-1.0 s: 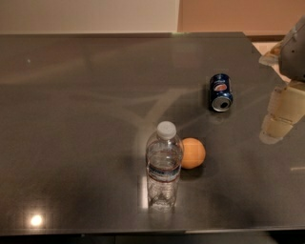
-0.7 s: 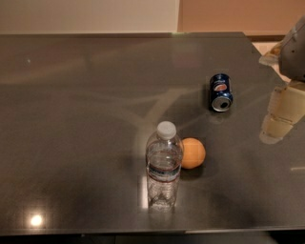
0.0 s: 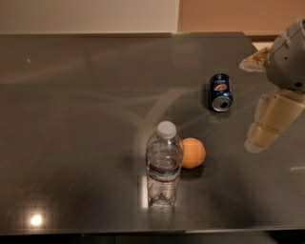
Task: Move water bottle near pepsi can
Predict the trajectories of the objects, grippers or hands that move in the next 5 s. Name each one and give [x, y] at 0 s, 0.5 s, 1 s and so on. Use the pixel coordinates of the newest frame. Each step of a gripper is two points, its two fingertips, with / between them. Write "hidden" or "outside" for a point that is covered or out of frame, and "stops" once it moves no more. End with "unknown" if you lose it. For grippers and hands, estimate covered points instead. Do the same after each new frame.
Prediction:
clear plastic water bottle: [164, 167] [164, 167] [164, 167] [164, 167] [164, 167] [163, 165] [161, 161] [153, 142] [150, 116] [162, 96] [178, 84]
robot gripper with cream fingers: [241, 66]/[250, 149] [218, 80]/[233, 168] [196, 94]/[215, 187] [177, 105]/[198, 201] [165, 111]/[181, 205] [160, 121]/[166, 185] [160, 132]/[156, 166] [152, 114]/[149, 147] [149, 87]/[143, 119] [162, 70]/[155, 96] [178, 60]/[171, 82]

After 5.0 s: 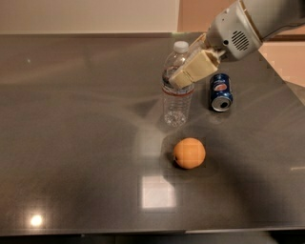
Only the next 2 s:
clear plastic water bottle: [178, 84] [185, 82] [189, 84] [194, 82] [198, 79]
robot gripper with cream fingers: [178, 60]/[171, 82] [185, 60]/[179, 78] [189, 64]/[183, 80] [194, 62]/[188, 78] [198, 60]/[192, 76]

